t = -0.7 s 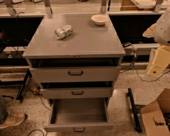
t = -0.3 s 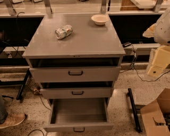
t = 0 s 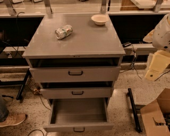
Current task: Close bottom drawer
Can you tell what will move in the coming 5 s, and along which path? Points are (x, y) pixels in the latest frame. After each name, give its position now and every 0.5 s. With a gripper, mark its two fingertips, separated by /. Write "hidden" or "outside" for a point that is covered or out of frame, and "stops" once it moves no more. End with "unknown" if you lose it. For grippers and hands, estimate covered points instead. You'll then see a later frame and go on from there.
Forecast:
robot gripper with yellow fingers: (148, 82)/(144, 79) (131, 102)/(128, 100) (124, 110)/(122, 108) (121, 115)/(118, 113) (111, 125)/(110, 124) (108, 129)/(106, 127) (104, 132)/(103, 130) (99, 135)/(98, 134) (96, 135)/(95, 135) (96, 135)/(94, 134) (97, 135)/(95, 133)

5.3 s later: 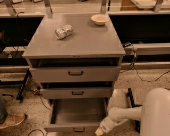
grey drawer with black handle: (79, 115) (79, 115) (79, 114) (79, 113) (79, 111) (79, 109) (79, 107) (79, 104) (79, 101) (79, 100) (79, 98)
robot gripper with yellow fingers: (97, 135)/(95, 133) (99, 135)/(98, 134) (100, 135)/(99, 133) (101, 133)/(99, 130) (100, 130)/(98, 127) (98, 127)/(96, 124) (97, 124)/(95, 121) (97, 121)/(94, 118) (96, 117)/(93, 114) (94, 112)/(92, 109) (94, 110)/(91, 107)

